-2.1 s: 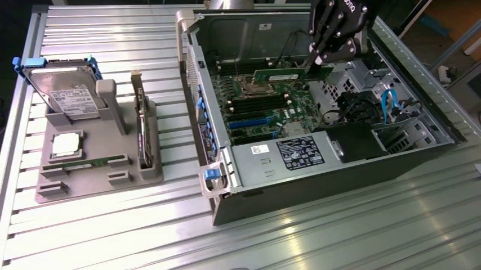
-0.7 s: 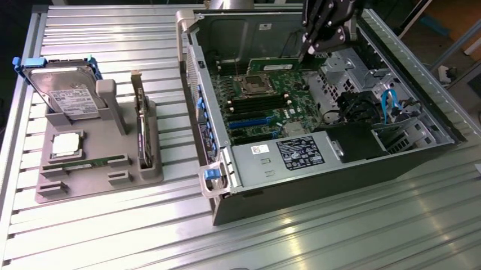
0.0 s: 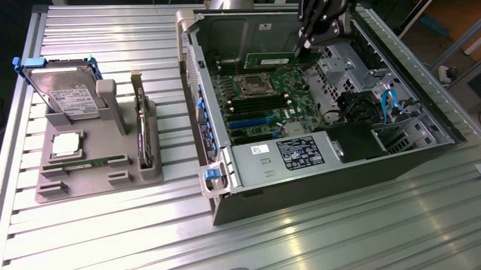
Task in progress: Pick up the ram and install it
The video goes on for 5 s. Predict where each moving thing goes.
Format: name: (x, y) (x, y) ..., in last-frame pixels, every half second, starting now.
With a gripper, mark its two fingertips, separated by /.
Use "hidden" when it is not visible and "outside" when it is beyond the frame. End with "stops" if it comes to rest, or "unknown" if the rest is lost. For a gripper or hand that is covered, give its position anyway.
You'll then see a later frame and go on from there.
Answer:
green RAM stick: (283, 59) (280, 55) (278, 52) (277, 50) (276, 47) stops
gripper: (301, 50)/(301, 51) (298, 46)/(299, 47) (296, 43)/(296, 44) (294, 40)/(294, 41) (292, 37)/(292, 38) stops

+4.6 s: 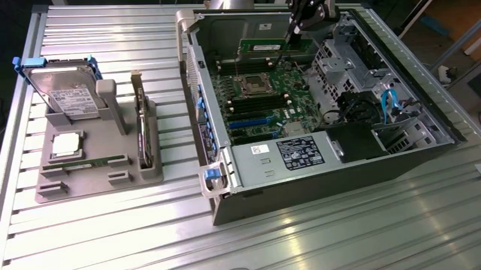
green RAM stick: (275, 46) (275, 47) (273, 50) (272, 54) (271, 58) (269, 62) (268, 65) (267, 69) (266, 72) (265, 75) (264, 78)
gripper: (292, 36)/(292, 37) (292, 37)/(292, 37) (290, 41)/(290, 41) (288, 45)/(289, 46) (287, 49)/(287, 50) (285, 53)/(286, 54) (284, 57)/(284, 58) (282, 61)/(282, 62) (281, 65)/(281, 65) (280, 67)/(280, 68) (279, 70)/(279, 71)

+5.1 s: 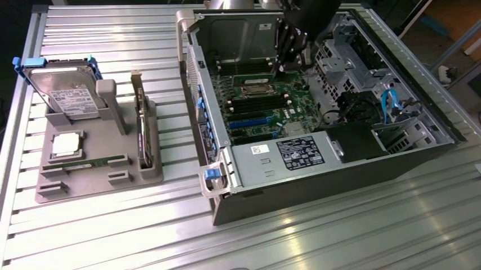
green RAM stick: (264, 79) (263, 81) (262, 83) (262, 85) (261, 88) (260, 89) (260, 90) (261, 91) (264, 90) stops
gripper: (278, 71)/(279, 72) (277, 74)/(278, 75) (276, 77)/(277, 77) (276, 78)/(276, 79) (275, 80)/(275, 81) (274, 82)/(274, 83) (274, 83)/(274, 83) (274, 83)/(275, 83) (278, 82)/(278, 83) stops

